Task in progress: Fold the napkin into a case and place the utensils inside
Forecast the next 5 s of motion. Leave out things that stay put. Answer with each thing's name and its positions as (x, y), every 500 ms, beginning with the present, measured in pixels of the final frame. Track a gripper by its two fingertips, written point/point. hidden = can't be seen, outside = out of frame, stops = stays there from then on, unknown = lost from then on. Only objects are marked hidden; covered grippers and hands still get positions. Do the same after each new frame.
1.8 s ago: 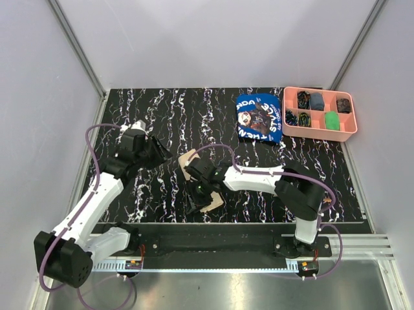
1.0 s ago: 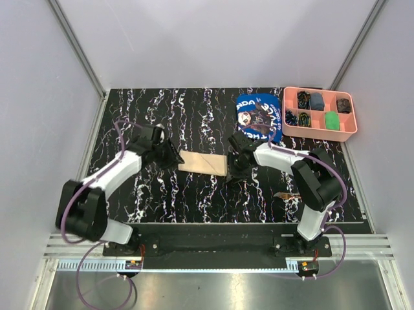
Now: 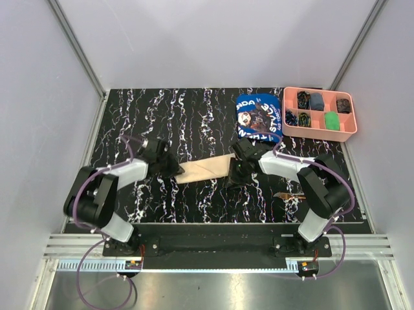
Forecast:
beige folded napkin: (206, 168) (198, 177) (193, 180) stops
copper fork: (305, 198) (305, 198) (305, 198) (305, 198) (305, 198) (305, 198) (280, 184) (252, 169) (227, 166) (218, 174) (209, 170)
silver knife: (295, 195) (295, 195) (295, 195) (295, 195) (295, 194) (295, 194) (295, 189) (295, 184) stops
robot's left gripper: (181, 172)/(184, 171) (185, 198)/(188, 195) (194, 197)/(203, 192) (203, 184)/(216, 184) (199, 186)/(210, 188) (198, 187)/(210, 189) (195, 182)/(207, 182) (197, 165)/(207, 161) (183, 163)/(192, 157) (202, 174)/(208, 169) (208, 183)/(211, 182)
robot's right gripper: (226, 185)/(230, 187) (217, 172)/(220, 173) (216, 157)/(230, 159) (293, 178)/(303, 194) (298, 194)/(302, 202) (298, 196)/(299, 199) (290, 191)/(290, 191) (245, 160)/(245, 160) (231, 169)/(231, 169) (225, 178)/(225, 178) (225, 176)/(225, 176)

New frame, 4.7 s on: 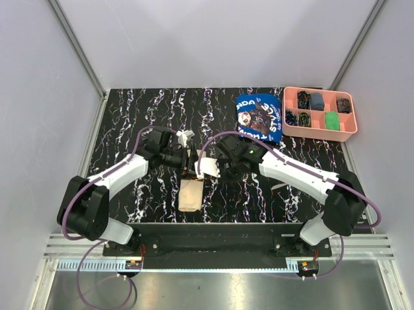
copper fork: (213, 178) (205, 164) (196, 150) (192, 140) (191, 137) (190, 135) (192, 146) (193, 156) (191, 158) (190, 164) (189, 171)
robot's left gripper: (204, 179)/(210, 175) (208, 183)/(208, 183) (194, 164)/(194, 164) (188, 158)/(188, 158) (187, 158)/(187, 158) (178, 163)/(186, 159) (184, 188)/(185, 187) (187, 198)/(188, 197) (185, 203)/(185, 203) stops
robot's right gripper: (225, 177)/(225, 177) (224, 179)/(224, 166) (213, 151)/(234, 147) (192, 135)/(200, 141) (187, 134)/(191, 137) (188, 136)/(188, 136) (197, 139)/(197, 139) (195, 145)/(195, 145) (192, 148)/(192, 148) (189, 159)/(189, 159) (190, 169)/(190, 169)

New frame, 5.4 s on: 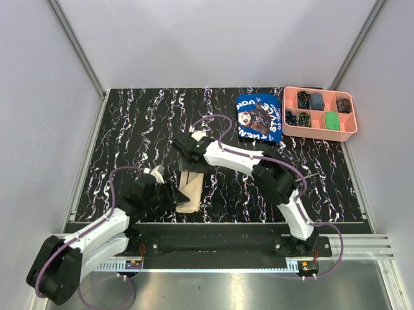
silver knife: (295, 181) (295, 181) (295, 181) (292, 179) (272, 173) (246, 170) (230, 178) (223, 181) (215, 175) (201, 160) (196, 150)
robot's left gripper: (183, 201)/(189, 199) (183, 185)/(190, 183) (186, 182)/(193, 180) (186, 182)/(194, 180) (191, 176)/(199, 174) (189, 167)/(198, 163) (197, 175)/(206, 171) (211, 188)/(213, 188) (209, 179)/(209, 179) (194, 171)/(194, 171) (189, 166)/(189, 166)
robot's right gripper: (185, 170)/(198, 171) (261, 157)/(277, 167) (292, 179)/(304, 189) (293, 178)/(293, 178) (271, 174)/(271, 174) (247, 166)/(247, 166) (227, 181)/(227, 181) (224, 182)/(224, 182) (221, 175)/(223, 168) (203, 149)/(223, 150) (190, 147)/(200, 156)

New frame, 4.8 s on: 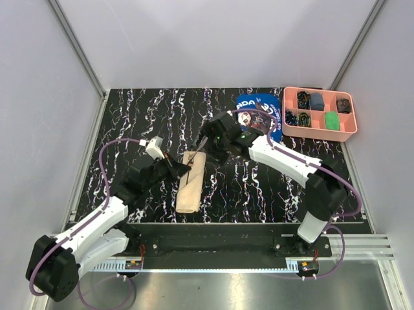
silver knife: (197, 150) (195, 150) (195, 151) (196, 152) (199, 153) (200, 154) (198, 158) (197, 162) (196, 165) (195, 172) (195, 177)
robot's left gripper: (190, 167)/(190, 167) (188, 166)/(188, 166) (188, 166)/(188, 166) (186, 168)/(189, 167) (182, 187)/(183, 186) (185, 195)/(185, 195) (184, 200)/(184, 200) (183, 204)/(183, 204) stops
robot's right gripper: (190, 147)/(206, 159) (190, 146)/(195, 151) (192, 148)/(195, 151) (194, 151)/(194, 151) (197, 144)/(197, 144) (201, 145)/(201, 145) (200, 147)/(200, 147) (197, 151)/(197, 151) (197, 165)/(197, 165) (196, 171)/(196, 171) (194, 173)/(201, 174)

